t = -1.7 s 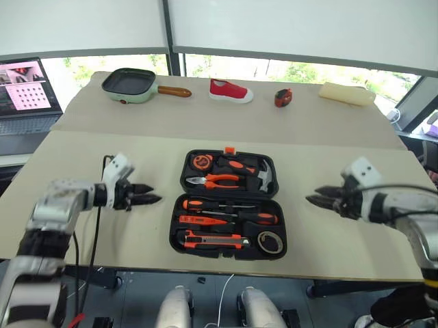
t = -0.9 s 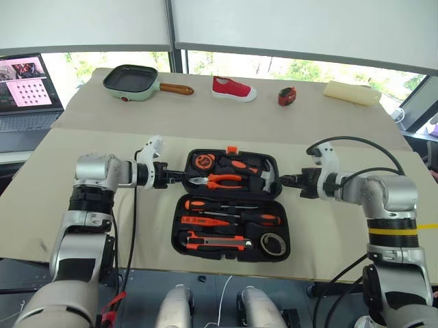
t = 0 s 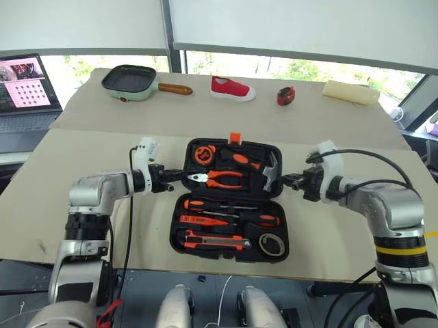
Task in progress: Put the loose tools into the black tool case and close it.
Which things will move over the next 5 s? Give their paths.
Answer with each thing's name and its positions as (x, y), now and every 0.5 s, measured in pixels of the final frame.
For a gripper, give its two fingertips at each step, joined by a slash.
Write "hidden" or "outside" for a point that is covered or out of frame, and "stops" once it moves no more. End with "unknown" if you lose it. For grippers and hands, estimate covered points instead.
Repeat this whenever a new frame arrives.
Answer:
black tool case: (231, 201) (231, 196) (229, 196) (223, 222) (218, 240) (218, 242) (230, 224) (240, 209) (241, 208) stops
left gripper: (188, 172)/(188, 175) (186, 167)/(188, 170) (181, 165)/(184, 169) (144, 180)/(161, 187) (125, 189)/(148, 203) (150, 201)/(158, 210) (174, 212)/(174, 217) (168, 213)/(169, 218) (191, 191)/(191, 196) (213, 180)/(212, 185) (227, 193)/(225, 198)
right gripper: (280, 178)/(280, 181) (284, 178)/(283, 181) (285, 182)/(282, 185) (285, 225)/(281, 233) (295, 271)/(292, 280) (287, 270)/(286, 275) (285, 222)/(284, 225) (296, 217)/(295, 220) (284, 234)/(283, 236) (277, 226)/(276, 228) (271, 234)/(270, 236)

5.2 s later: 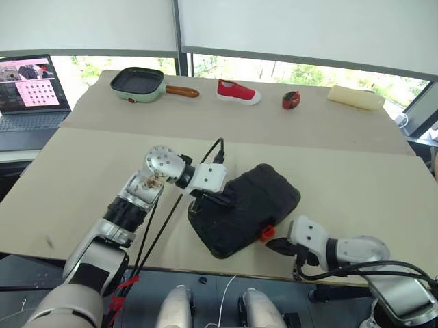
right gripper: (266, 243)/(265, 245) (266, 234)/(264, 237) (268, 230)/(262, 238) (271, 225)/(260, 238) (267, 223)/(254, 233) (262, 226)/(256, 232) (269, 219)/(255, 234) (265, 225)/(252, 236) (262, 228)/(256, 233) (262, 228)/(257, 232) (266, 224)/(254, 233)

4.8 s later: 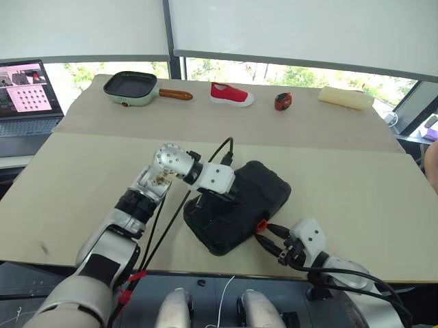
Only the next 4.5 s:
right gripper: (266, 225)/(254, 234) (266, 223)/(254, 232) (266, 221)/(254, 231) (266, 220)/(255, 229) (269, 221)/(259, 230) (273, 222)/(263, 232) (274, 226)/(268, 233) (266, 231)/(265, 233) (262, 222)/(261, 224) (263, 205)/(262, 208)

